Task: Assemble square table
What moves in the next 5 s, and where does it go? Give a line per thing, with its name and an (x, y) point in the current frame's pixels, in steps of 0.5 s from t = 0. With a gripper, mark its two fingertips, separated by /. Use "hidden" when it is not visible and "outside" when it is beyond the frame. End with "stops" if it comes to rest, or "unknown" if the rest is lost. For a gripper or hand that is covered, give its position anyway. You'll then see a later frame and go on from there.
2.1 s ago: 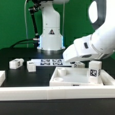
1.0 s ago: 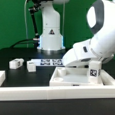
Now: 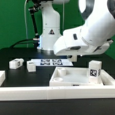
white table leg with tags: (73, 57) (68, 51) (64, 48) (60, 48) (56, 48) (53, 49) (50, 51) (49, 52) (55, 54) (58, 57) (60, 60)
gripper: (70, 56)/(77, 56) (66, 50)/(73, 50) (59, 44)/(66, 44) (56, 43)/(64, 43) (49, 34)/(57, 35) (49, 37)/(57, 39) (53, 39)/(62, 40) (42, 38)/(51, 40) (51, 40)/(60, 42) (52, 42)/(60, 43) (57, 47)/(65, 49)

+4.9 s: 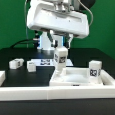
white table leg with tags: (61, 60) (60, 60) (58, 61) (58, 62) (59, 63) (58, 63) (58, 64) (58, 64) (60, 66) (60, 68) (59, 68)
gripper: (56, 47)/(64, 48) (55, 47)/(64, 49) (53, 47)/(62, 49) (56, 47)/(64, 49) (52, 51)/(61, 52) (55, 50)/(64, 51) (51, 51)/(60, 52) (52, 51)/(61, 53) (55, 53)/(63, 54) (55, 56)/(63, 57) (54, 56)/(62, 57)

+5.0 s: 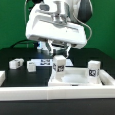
white table leg with tags: (59, 68) (58, 69) (57, 69) stops
white square tabletop: (75, 78) (74, 78) (73, 78) stops
gripper: (54, 56)/(62, 57) (52, 56)/(60, 57) (47, 56)/(65, 59) (46, 56)/(65, 59) (46, 50)/(65, 52) (55, 56)/(74, 54) (53, 56)/(73, 54) (47, 57)/(67, 56) (44, 58)/(64, 57) (44, 62)/(64, 59) (46, 64)/(64, 61)

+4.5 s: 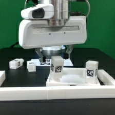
white table leg with tags: (57, 69) (56, 69) (56, 69) (57, 69) (64, 69) (65, 69) (66, 69) stops
white square tabletop: (73, 78) (73, 78) (72, 78) (74, 78) (81, 77) (82, 77) stops
white table leg with tags: (92, 73) (91, 73) (91, 73) (93, 72) (101, 71) (101, 71) stops
gripper: (44, 62)/(64, 59) (46, 64)/(64, 61) (51, 64)/(60, 62) (52, 63)/(61, 63) (60, 62)/(69, 63) (62, 62)/(69, 64) (59, 62)/(75, 64) (57, 64)/(78, 63) (57, 64)/(78, 62) (58, 65)/(75, 62) (62, 64)/(71, 62)

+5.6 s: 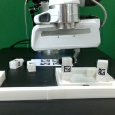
gripper: (61, 64)/(71, 63) (62, 64)/(70, 64) (63, 64)/(69, 65) (58, 63)/(77, 65) (57, 65)/(79, 63) (56, 66)/(75, 63) (59, 67)/(74, 64) (62, 66)/(71, 65) (62, 65)/(71, 65) (62, 65)/(70, 67) (63, 65)/(69, 67)

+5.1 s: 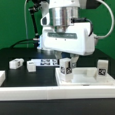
gripper: (63, 65)/(69, 67) (57, 65)/(77, 67) (56, 67)/(77, 66) (56, 67)/(75, 65) (61, 67)/(70, 66) (61, 66)/(71, 66) (62, 66)/(70, 67) (64, 66)/(69, 68) (61, 65)/(72, 68) (57, 66)/(77, 67) (57, 67)/(79, 66)

